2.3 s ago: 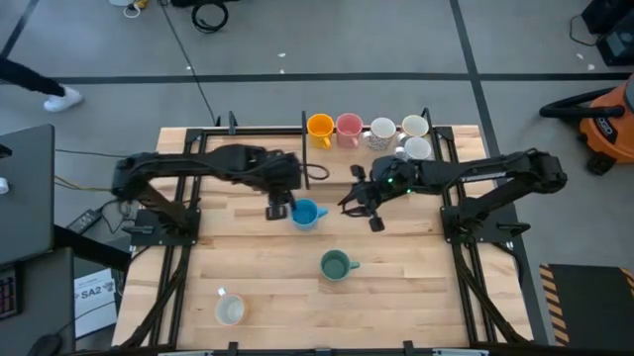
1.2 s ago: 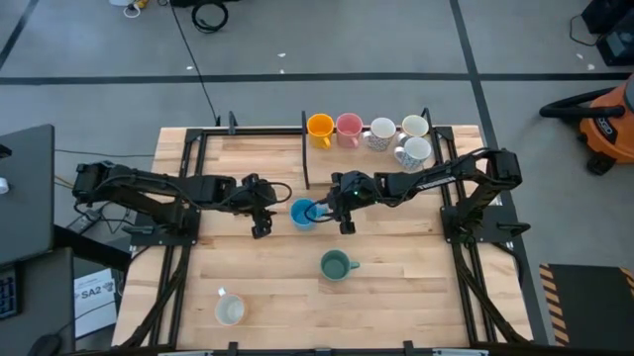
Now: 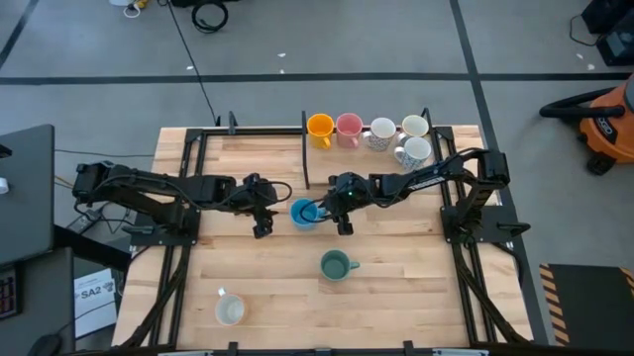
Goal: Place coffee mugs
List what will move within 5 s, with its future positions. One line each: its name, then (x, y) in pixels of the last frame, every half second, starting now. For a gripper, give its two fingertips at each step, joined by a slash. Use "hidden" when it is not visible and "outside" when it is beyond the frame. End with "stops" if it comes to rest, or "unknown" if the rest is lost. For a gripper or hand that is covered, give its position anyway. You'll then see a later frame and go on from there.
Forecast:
blue mug: (306, 215) (308, 214) (310, 213) (318, 193) (325, 174) (325, 163) (322, 159) stops
robot's right gripper: (320, 218)/(318, 208) (319, 215)/(319, 211) (324, 213)/(323, 209) (337, 204)/(337, 200) (345, 179)/(347, 176) (334, 170)/(336, 168) (331, 169)/(333, 166) (330, 168)/(333, 164) (328, 170)/(335, 162) (325, 173)/(332, 163) (355, 226)/(352, 215)

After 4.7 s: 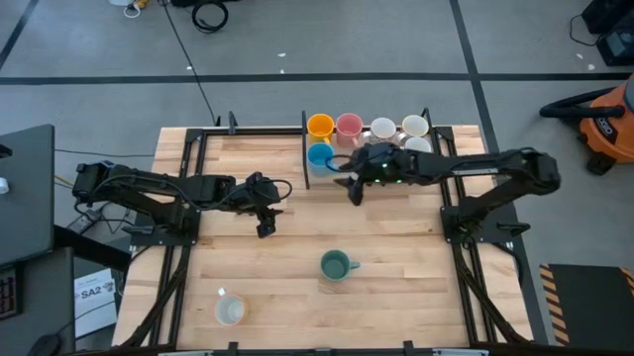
green mug: (337, 265) (337, 265) (337, 265) (337, 265) (337, 265) (337, 256) (336, 245) (336, 234) (351, 189) (363, 164) (357, 159)
robot's right gripper: (333, 180)/(337, 168) (361, 250)/(355, 237) (360, 271)/(357, 258) (353, 272)/(351, 259) (351, 269)/(350, 256) (351, 264)/(350, 258) (348, 258)/(348, 254) (350, 242)/(350, 238) (362, 203)/(364, 200) (374, 173)/(376, 170) (366, 170)/(368, 168)

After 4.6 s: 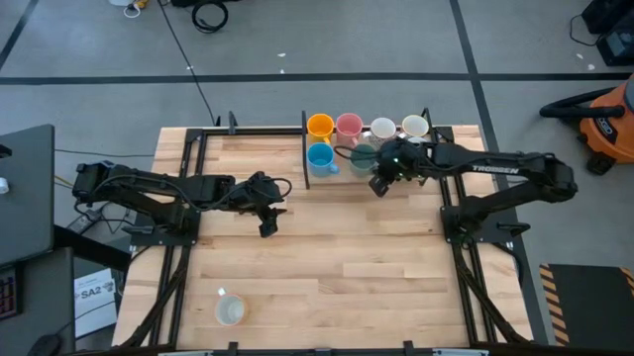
green mug: (365, 160) (355, 158) (350, 158) stops
robot's left gripper: (284, 200)/(287, 210) (284, 200)/(287, 210) (284, 200)/(287, 210) (284, 200)/(287, 210) (284, 200)/(287, 210) (284, 201)/(287, 210) (287, 205)/(289, 215) (281, 255)/(278, 265) (253, 287)/(250, 297) (237, 288)/(235, 299) (237, 288)/(234, 299)
robot's right gripper: (374, 172)/(376, 169) (363, 170)/(365, 167) (358, 169)/(361, 166) (358, 170)/(361, 166) (356, 172)/(363, 164) (356, 172)/(363, 164) (359, 167)/(365, 159) (360, 186)/(363, 175) (355, 202)/(357, 191) stops

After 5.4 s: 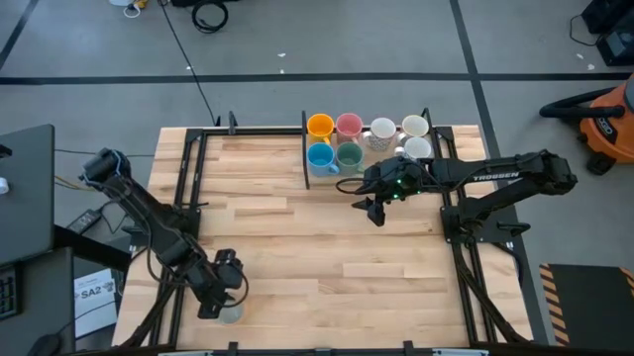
white and yellow patterned mug: (231, 309) (231, 309) (236, 307) (268, 271) (285, 238) (287, 216) (286, 214) (287, 214) (288, 214) (292, 216) (294, 218)
robot's left gripper: (237, 289)/(234, 300) (242, 295)/(239, 306) (245, 294)/(244, 299) (267, 262)/(267, 263) (277, 214)/(279, 214) (276, 205)/(278, 206) (276, 205)/(279, 206) (277, 203)/(283, 205) (277, 203)/(284, 206) (279, 213)/(286, 216) (279, 217)/(285, 222)
robot's right gripper: (352, 206)/(354, 195) (352, 206)/(354, 195) (352, 206)/(354, 195) (352, 206)/(354, 194) (352, 206)/(353, 194) (352, 206)/(353, 194) (352, 206)/(353, 194) (352, 206)/(353, 194) (342, 200)/(343, 187) (333, 203)/(335, 191) (315, 224)/(313, 210)

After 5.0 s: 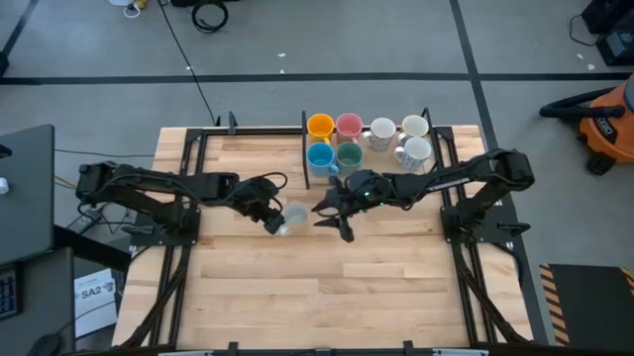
white and yellow patterned mug: (294, 218) (294, 218) (294, 218) (296, 217) (298, 217) (307, 213) (324, 209) (350, 201) (379, 184) (385, 165) (383, 157)
robot's right gripper: (315, 224)/(313, 210) (299, 235)/(295, 222) (300, 234)/(297, 222) (301, 230)/(300, 223) (302, 228)/(301, 226) (309, 226)/(309, 224) (327, 223)/(326, 221) (351, 216)/(351, 214) (385, 199)/(384, 197) (386, 179)/(386, 177) (382, 171)/(382, 169)

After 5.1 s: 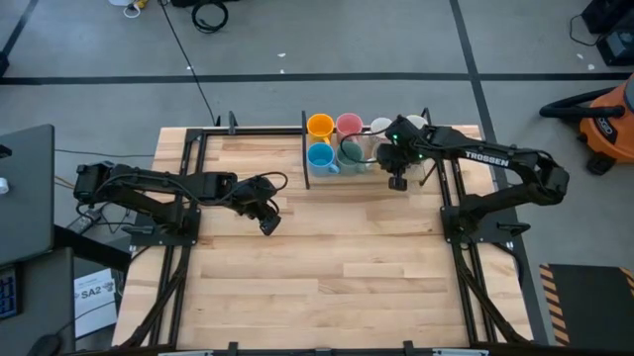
robot's left gripper: (276, 212)/(281, 219) (276, 212)/(281, 219) (276, 212)/(281, 218) (276, 212)/(281, 219) (276, 212)/(281, 218) (285, 199)/(287, 208) (241, 187)/(242, 197) (233, 194)/(234, 206) (233, 193)/(233, 205) (231, 193)/(232, 205) (241, 200)/(242, 212)
robot's right gripper: (381, 169)/(381, 167) (381, 167)/(381, 164) (380, 168)/(380, 163) (380, 169)/(381, 159) (380, 160)/(381, 149) (378, 160)/(380, 149) (404, 168)/(405, 156) (417, 180)/(418, 169) (414, 190)/(414, 180) (416, 189)/(414, 178) (402, 195)/(401, 184)

